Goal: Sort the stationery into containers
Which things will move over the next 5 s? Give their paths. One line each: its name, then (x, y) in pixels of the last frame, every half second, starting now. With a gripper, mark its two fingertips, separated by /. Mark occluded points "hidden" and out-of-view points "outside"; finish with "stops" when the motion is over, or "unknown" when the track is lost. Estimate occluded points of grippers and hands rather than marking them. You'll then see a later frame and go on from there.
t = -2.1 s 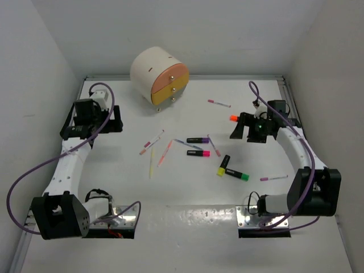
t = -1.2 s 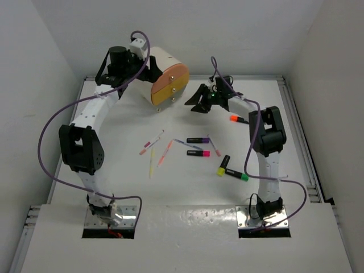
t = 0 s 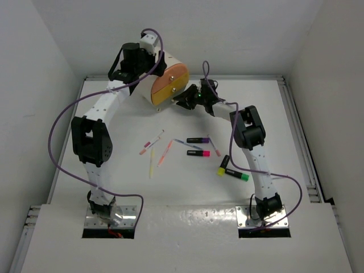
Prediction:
salmon top drawer: (170, 77) (170, 77) (170, 77) (170, 77) (171, 78) (174, 80) (176, 82) (176, 82) (176, 82) (176, 81) (173, 79)
robot's left gripper: (151, 59)/(165, 65) (148, 60)/(163, 64) (149, 62)/(163, 66) (150, 62)/(164, 66) (149, 61)/(163, 66) (152, 62)/(166, 69) (160, 65)/(173, 75) (157, 58)/(171, 68) (165, 61)/(178, 75) (164, 66)/(176, 81) (159, 63)/(171, 78)

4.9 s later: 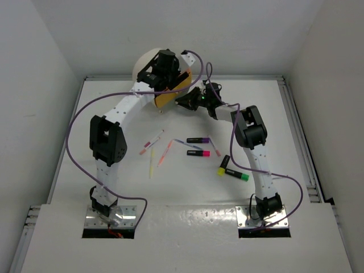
robot's left gripper: (159, 64)/(171, 78) (158, 64)/(170, 78) (158, 64)/(170, 78) (158, 64)/(170, 78) (161, 63)/(174, 76) (163, 47)/(177, 61) (193, 116)/(196, 124) (202, 132)/(204, 140) (200, 138)/(201, 143) (200, 136)/(201, 141) (200, 89)/(203, 94)
robot's right gripper: (178, 101)/(179, 102) (180, 103)/(181, 105) (184, 106)/(185, 107) (187, 109)/(189, 113) (189, 105)/(194, 114) (201, 100)/(205, 105) (245, 99)/(251, 100) (249, 109)/(258, 109) (251, 111)/(260, 111) (247, 113)/(256, 112) (238, 116)/(246, 113)

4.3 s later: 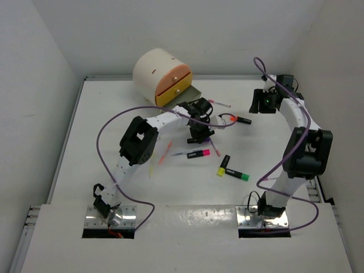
purple-capped highlighter: (198, 140) hidden hidden hidden (176, 101) (176, 101) (176, 101) (176, 101) hidden hidden hidden
orange-capped highlighter: (241, 119) (241, 119) (241, 118) (241, 116) (235, 107) (217, 99) (191, 92) (180, 106) hidden hidden hidden
robot's left gripper: (200, 138)/(201, 142) (202, 111)/(204, 115) (189, 86)/(193, 91) (179, 87)/(183, 91) (177, 83)/(186, 93) (158, 55)/(171, 64) (154, 63)/(167, 70) (155, 75)/(169, 83) (192, 122)/(197, 133) (199, 146)/(202, 155) (201, 148)/(203, 157)
robot's right gripper: (251, 111)/(259, 111) (240, 116)/(249, 114) (239, 118)/(246, 114) (241, 118)/(243, 116) (240, 115)/(241, 114) (217, 88)/(218, 88) (194, 90)/(195, 91) (190, 86)/(195, 95) (238, 80)/(242, 86) (252, 125)/(258, 128) (255, 127)/(261, 131)

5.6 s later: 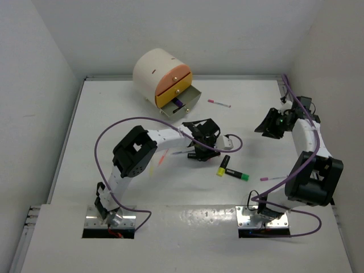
pink-capped highlighter: (199, 156) (199, 148) hidden hidden hidden (171, 105) stops
green-capped highlighter: (237, 175) (237, 175) (237, 175) (237, 175) (237, 175) (237, 175) (237, 175) (238, 173) (231, 164) (208, 126) (187, 94)
robot's left gripper: (204, 153)/(206, 160) (204, 146)/(205, 152) (192, 98)/(195, 103) (183, 94)/(185, 99) (182, 87)/(189, 99) (169, 72)/(182, 82) (162, 86)/(175, 93) (162, 86)/(175, 93) (158, 85)/(171, 91) (148, 80)/(161, 85) (147, 79)/(160, 83)
robot's right gripper: (256, 131)/(262, 134) (257, 132)/(261, 134) (249, 141)/(253, 143) (249, 144)/(253, 145) (247, 146)/(252, 147) (237, 162)/(241, 159) (236, 180)/(240, 172) (237, 176)/(239, 170) (236, 176)/(237, 173) (203, 117)/(206, 117) (185, 90)/(187, 93)

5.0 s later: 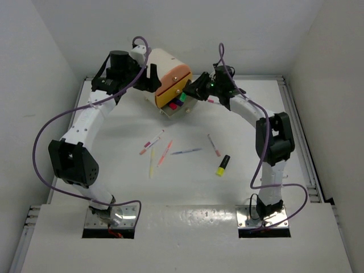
green-capped highlighter: (185, 91) (185, 93) (178, 107) (178, 107) (178, 107) (178, 107) (178, 107) (178, 107) (178, 107) (178, 107) hidden
yellow-capped highlighter: (224, 165) (224, 165) (224, 165) (224, 165) (224, 165) (224, 165) (224, 165) (224, 162) (222, 155) (218, 120) hidden
robot's left gripper: (146, 79)/(160, 83) (146, 78)/(159, 83) (156, 87)/(168, 93) (214, 138)/(220, 149) (221, 162)/(225, 175) (219, 162)/(222, 175) (221, 161)/(224, 174) (225, 159)/(229, 173) (222, 160)/(224, 166) (217, 113)/(221, 118) (189, 93)/(192, 98)
robot's right gripper: (184, 90)/(186, 92) (184, 91)/(186, 94) (186, 89)/(191, 96) (257, 97)/(262, 104) (262, 116)/(266, 124) (261, 116)/(266, 124) (261, 117)/(265, 125) (260, 118)/(265, 125) (260, 119)/(264, 125) (252, 117)/(255, 122) (247, 108)/(250, 113)

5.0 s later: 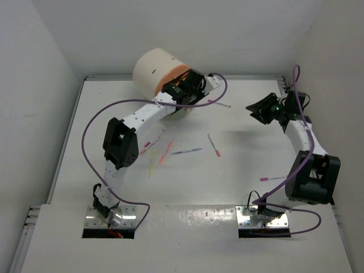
grey bottom drawer: (180, 103) (180, 103) (180, 103) (180, 103) (180, 103) (180, 103) (180, 103) (177, 101) (174, 100) stops
robot's left gripper: (189, 93)/(192, 98) (180, 87)/(186, 96) (180, 75)/(189, 83) (129, 35)/(145, 39) (125, 48)/(135, 48) (132, 49)/(139, 49) (135, 55)/(141, 55) (139, 64)/(143, 63) stops
robot's right gripper: (247, 108)/(250, 113) (243, 109)/(246, 114) (233, 110)/(235, 113) (212, 107)/(214, 109) (204, 110)/(204, 111) (196, 110)/(197, 110) (188, 106)/(189, 107) (184, 102)/(184, 103) (180, 97)/(181, 98) stops

